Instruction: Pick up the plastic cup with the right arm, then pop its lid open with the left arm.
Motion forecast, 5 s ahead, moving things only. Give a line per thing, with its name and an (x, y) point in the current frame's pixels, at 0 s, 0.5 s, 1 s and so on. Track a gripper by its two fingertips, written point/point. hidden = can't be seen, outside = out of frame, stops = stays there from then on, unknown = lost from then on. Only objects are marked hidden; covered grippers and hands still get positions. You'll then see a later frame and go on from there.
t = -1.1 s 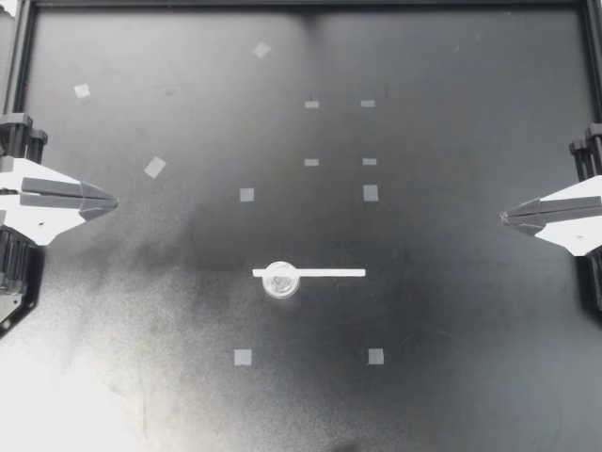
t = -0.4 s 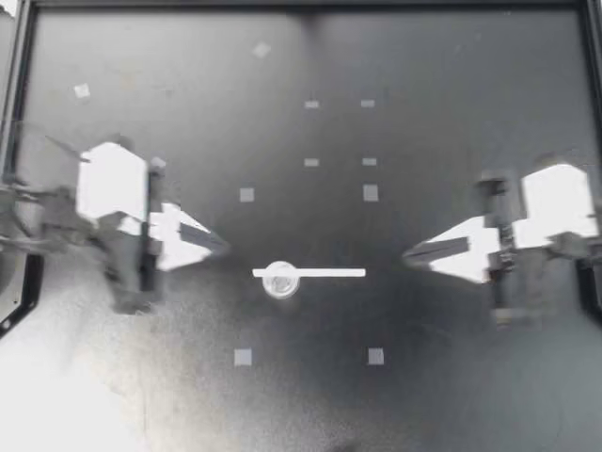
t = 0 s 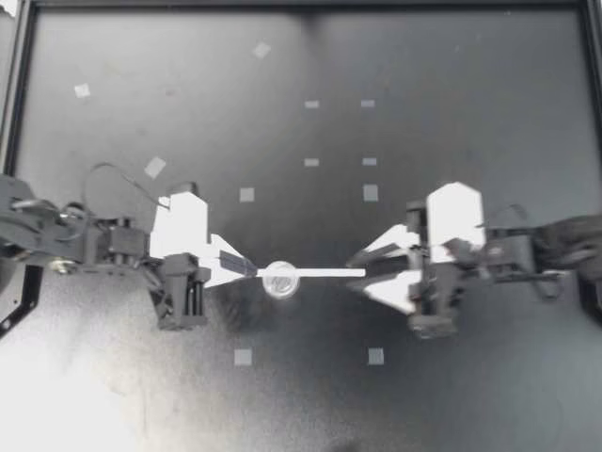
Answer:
clear plastic cup: (281, 281) (281, 281) (281, 281) (282, 280) (283, 279) (285, 279) (290, 281) (293, 279) (293, 272) (293, 265) (314, 272)
clear plastic lid: (280, 280) (280, 280) (280, 280) (278, 279) (276, 278) (275, 277) (279, 279) (283, 278) (286, 270) (289, 263) (290, 250)
left gripper: (258, 269)/(257, 273) (267, 273)/(266, 276) (271, 274)/(270, 277) (272, 275)/(271, 278) (272, 275)/(271, 278) (272, 275)/(271, 278) (268, 272)/(267, 276) (268, 269)/(267, 272) (274, 264)/(272, 268) (279, 260)/(277, 264) (281, 254)/(277, 260)
right gripper: (346, 263)/(346, 285) (301, 269)/(298, 301) (297, 271)/(294, 302) (293, 271)/(290, 300) (288, 270)/(285, 297) (285, 269)/(282, 295) (288, 269)/(284, 295) (290, 265)/(287, 294) (292, 256)/(291, 289) (294, 246)/(294, 284) (310, 257)/(308, 291)

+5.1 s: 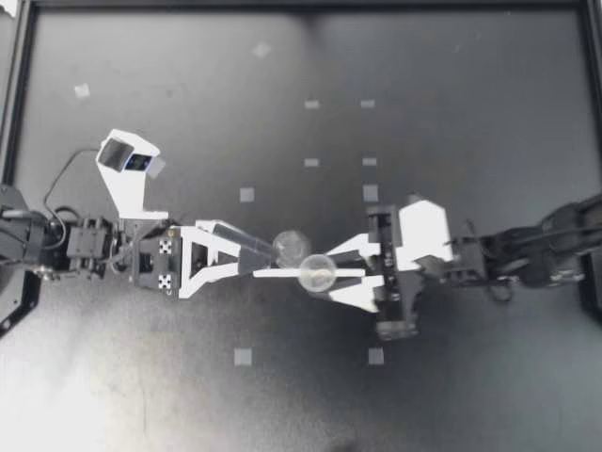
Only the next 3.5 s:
clear plastic cup: (318, 274) (332, 268) (347, 263) stops
clear plastic lid: (291, 248) (278, 248) (265, 249) stops
left gripper: (281, 252)/(277, 259) (268, 243)/(262, 271) (255, 233)/(248, 284) (253, 233)/(246, 289) stops
right gripper: (313, 259)/(310, 293) (323, 255)/(321, 289) (334, 250)/(332, 285) stops

